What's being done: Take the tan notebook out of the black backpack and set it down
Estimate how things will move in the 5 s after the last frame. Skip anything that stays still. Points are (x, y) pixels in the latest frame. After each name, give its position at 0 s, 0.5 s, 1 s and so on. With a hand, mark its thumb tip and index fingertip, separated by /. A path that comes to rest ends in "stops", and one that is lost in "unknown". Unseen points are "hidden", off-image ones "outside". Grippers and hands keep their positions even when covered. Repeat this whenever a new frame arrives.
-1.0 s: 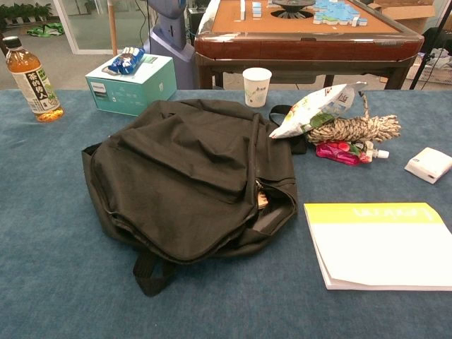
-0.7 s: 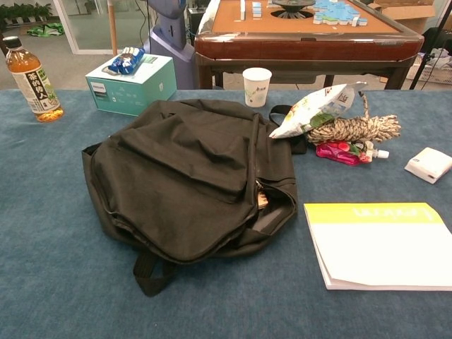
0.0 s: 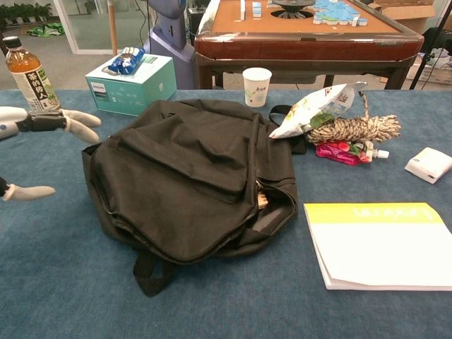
black backpack: (191, 179) (191, 179) (193, 179) (192, 178) (191, 171) (191, 156) (193, 153) (193, 152) stops
left robot hand: (55, 191)/(98, 141) (104, 215)/(148, 165) (138, 203)/(177, 161) (159, 159)/(177, 153) (163, 111)/(176, 113) (172, 63)/(181, 66) (181, 55)/(190, 59) (179, 56)/(188, 59) (176, 54)/(184, 58) (173, 54)/(182, 58) (169, 57)/(179, 60)
right robot hand: outside outside outside outside outside (423, 194)/(360, 149) (309, 222)/(261, 185) (251, 224)/(215, 193) (230, 214)/(203, 184) (226, 222)/(198, 182) (222, 220)/(196, 182)

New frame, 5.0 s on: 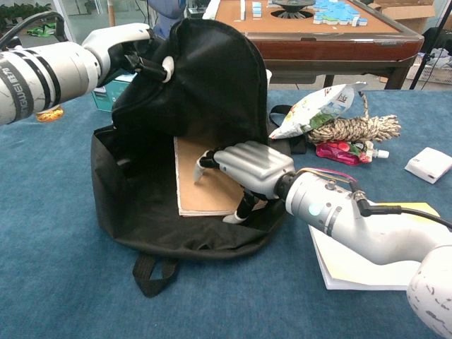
black backpack: (189, 152) (187, 151) (186, 150) (187, 147) (188, 146) (188, 142) (190, 143) (186, 153) (191, 174) stops
tan spiral notebook: (217, 172) (216, 170) (215, 167) (215, 158) (216, 143) (221, 137) (244, 135) (353, 90) (427, 90) (400, 136) (342, 167)
left robot hand: (169, 57)/(179, 60) (167, 59)/(176, 63) (164, 60)/(174, 64) (164, 61)/(173, 64) (163, 59)/(172, 63) (160, 55)/(169, 58) (157, 57)/(166, 60) (150, 70)/(160, 74) (164, 112)/(179, 64) (119, 105)/(138, 52) (87, 99)/(105, 43)
right robot hand: (222, 220)/(196, 182) (219, 217)/(194, 178) (217, 214)/(192, 176) (216, 199)/(194, 169) (214, 165)/(198, 160) (221, 135)/(205, 132) (254, 64)/(234, 65) (378, 0)/(357, 0) (432, 0)/(410, 0) (392, 34)/(367, 40) (330, 78)/(309, 73)

